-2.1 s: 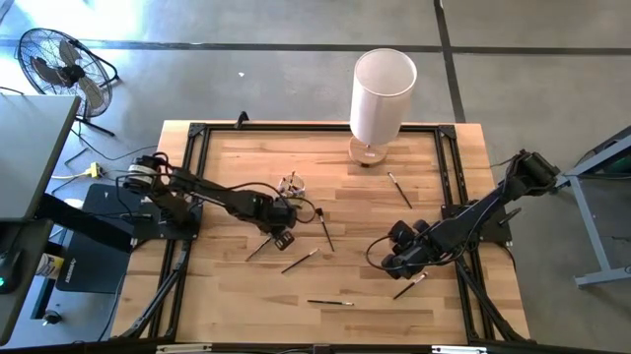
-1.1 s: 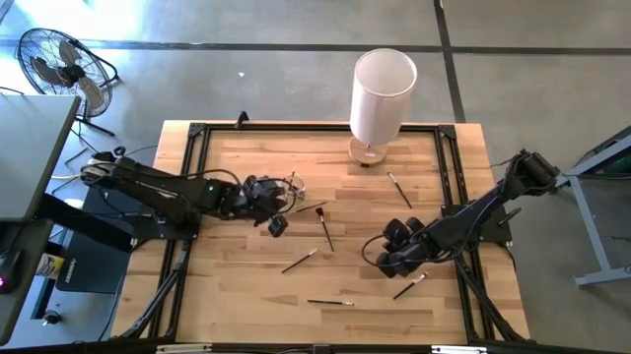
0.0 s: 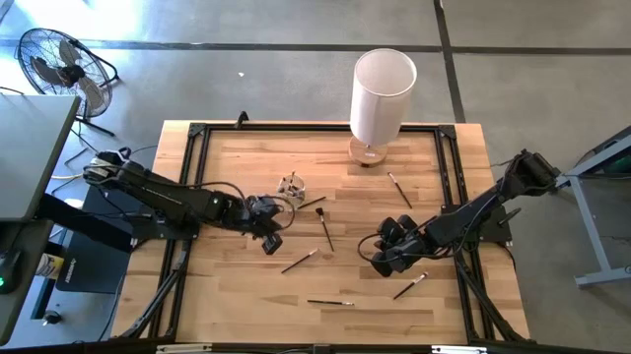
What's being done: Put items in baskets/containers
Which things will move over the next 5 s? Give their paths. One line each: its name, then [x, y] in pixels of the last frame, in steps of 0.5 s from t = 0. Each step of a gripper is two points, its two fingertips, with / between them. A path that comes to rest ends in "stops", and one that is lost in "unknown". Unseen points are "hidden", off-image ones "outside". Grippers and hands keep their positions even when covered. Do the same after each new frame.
black brush with pale tip: [300, 261] [300, 261] [300, 261] [300, 261] [300, 261] [300, 261] [300, 261] [300, 262] [304, 260] [280, 242] [288, 198]
robot's left gripper: [281, 227]/[281, 227] [289, 246]/[289, 246] [317, 246]/[317, 246] [323, 240]/[325, 244] [319, 242]/[322, 247] [319, 245]/[322, 250] [318, 247]/[321, 252] [318, 250]/[319, 251] [325, 249]/[325, 249] [302, 223]/[302, 223] [294, 179]/[294, 179]

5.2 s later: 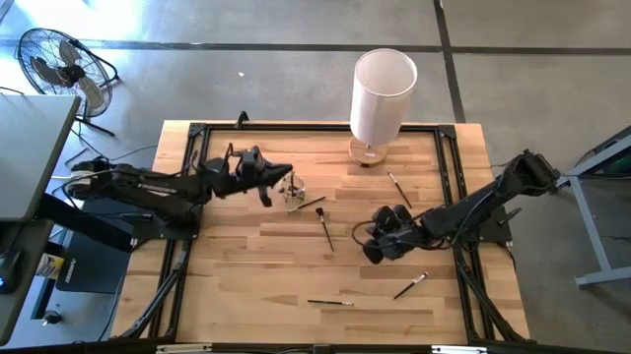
black brush with silver ferrule: [400, 190] [400, 190] [400, 190] [400, 190] [400, 190] [400, 190] [400, 190] [395, 189] [367, 188] [339, 186] [302, 179]
robot's left gripper: [293, 167]/[293, 167] [298, 169]/[298, 169] [298, 178]/[299, 181] [304, 166]/[304, 175] [280, 163]/[284, 170] [276, 185]/[281, 191] [278, 196]/[284, 202] [278, 198]/[283, 204] [276, 199]/[281, 204] [249, 200]/[255, 206] [245, 208]/[250, 214]
robot's right gripper: [367, 231]/[368, 230] [362, 216]/[363, 216] [362, 214]/[362, 214] [368, 204]/[368, 204] [381, 184]/[383, 183] [390, 174]/[394, 171] [390, 175]/[395, 171] [389, 180]/[391, 179] [383, 198]/[383, 198] [342, 189]/[342, 189] [301, 157]/[301, 157]

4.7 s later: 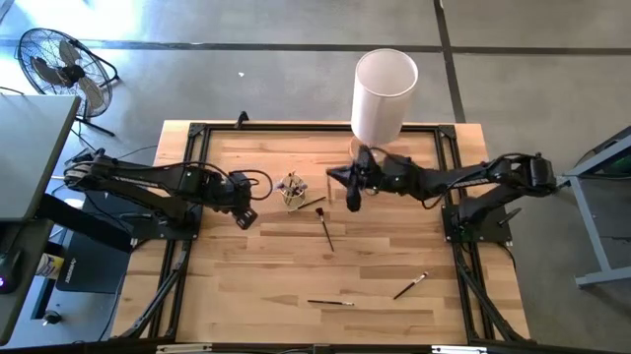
black brush with silver ferrule: [328, 185] [285, 175] [291, 188] stops
black brush with rounded tip: [411, 285] [411, 285] [411, 285] [411, 285] [411, 285] [411, 285] [411, 285] [410, 286] [409, 286] [409, 291] [374, 256]
robot's left gripper: [244, 202]/[250, 208] [244, 209]/[249, 215] [244, 206]/[248, 214] [245, 205]/[249, 213] [251, 206]/[256, 213] [253, 207]/[258, 214] [253, 209]/[257, 216] [253, 208]/[256, 216] [254, 206]/[257, 214] stops
robot's right gripper: [327, 174]/[327, 174] [282, 161]/[282, 161] [286, 178]/[286, 177] [298, 177]/[301, 168] [353, 202]/[359, 197] [398, 259]/[405, 257] [424, 271]/[433, 271] [421, 273]/[430, 274] [418, 272]/[424, 273] [416, 268]/[416, 268] [378, 233]/[378, 233]

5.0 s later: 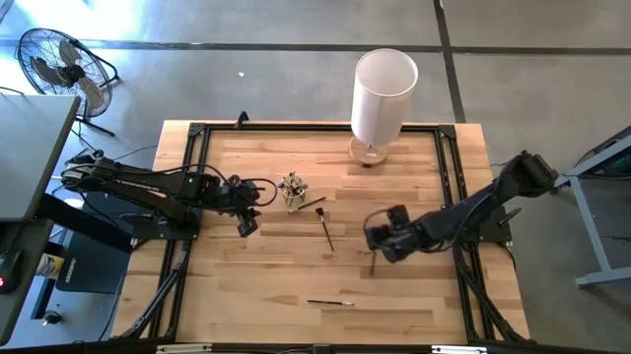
black brush with rounded tip: [374, 256] [355, 237] [343, 225] [343, 225] [343, 225] [343, 226] [342, 226] [316, 210] [295, 194] [290, 187] [293, 188]
robot's right gripper: [378, 233]/[378, 233] [346, 201]/[346, 201] [336, 208]/[336, 208] [326, 213]/[327, 212] [330, 211]/[334, 208] [332, 212]/[335, 209] [331, 219]/[331, 219] [307, 204]/[307, 204] [284, 157]/[284, 157] [281, 180]/[281, 178] [291, 178]/[294, 170]

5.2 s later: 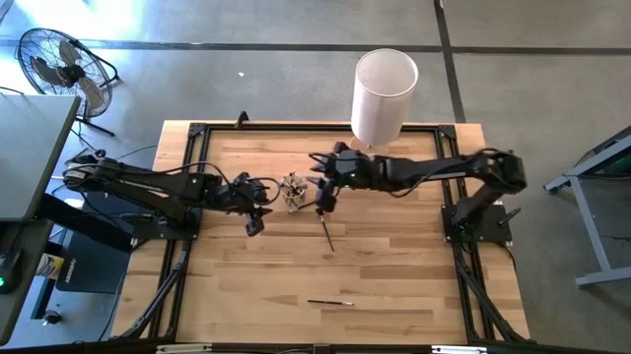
thin dark makeup brush: [308, 205] [308, 205] [308, 205] [308, 205] [308, 205] [308, 205] [310, 218] [313, 221] [313, 225] [311, 231] [314, 232]
brush with wide black bristles: [325, 229] [325, 229] [325, 229] [325, 229] [325, 229] [325, 229] [327, 232] [329, 235] [329, 236] hidden [337, 249]
robot's left gripper: [270, 201]/[272, 210] [277, 209]/[280, 217] [282, 211]/[286, 218] [284, 212]/[287, 220] [286, 213]/[289, 220] [288, 217]/[288, 218] [295, 231]/[295, 231] [299, 233]/[299, 233] [299, 238]/[299, 238] [301, 243]/[301, 243] [303, 241]/[304, 243]
robot's right gripper: [307, 178]/[310, 170] [362, 203]/[364, 199] [369, 218]/[369, 216] [369, 217]/[369, 216] [366, 217]/[367, 216] [366, 218]/[366, 216] [363, 217]/[364, 215] [351, 220]/[351, 220] [324, 232]/[323, 225] [315, 231]/[312, 224] [319, 231]/[318, 230]

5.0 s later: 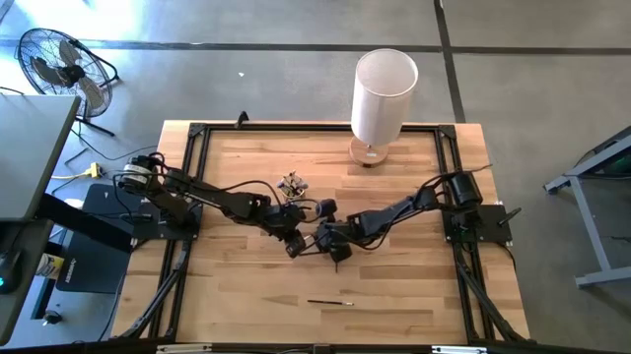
thin dark makeup brush: [314, 232] [315, 218] [310, 200] [301, 194] [294, 189] stops
robot's left gripper: [303, 241]/[304, 243] [303, 227]/[307, 234] [266, 197]/[270, 206] [250, 208]/[254, 216] [250, 207]/[254, 215] [253, 211]/[257, 217] [278, 231]/[285, 237] [325, 236]/[331, 240] [335, 225]/[342, 227] [339, 231]/[346, 233] [336, 233]/[337, 233]
robot's right gripper: [319, 231]/[318, 230] [326, 220]/[326, 219] [293, 189]/[293, 189] [283, 171]/[283, 171] [287, 180]/[289, 176] [303, 181]/[306, 176] [364, 223]/[364, 223] [386, 241]/[386, 241] [391, 249]/[391, 249] stops

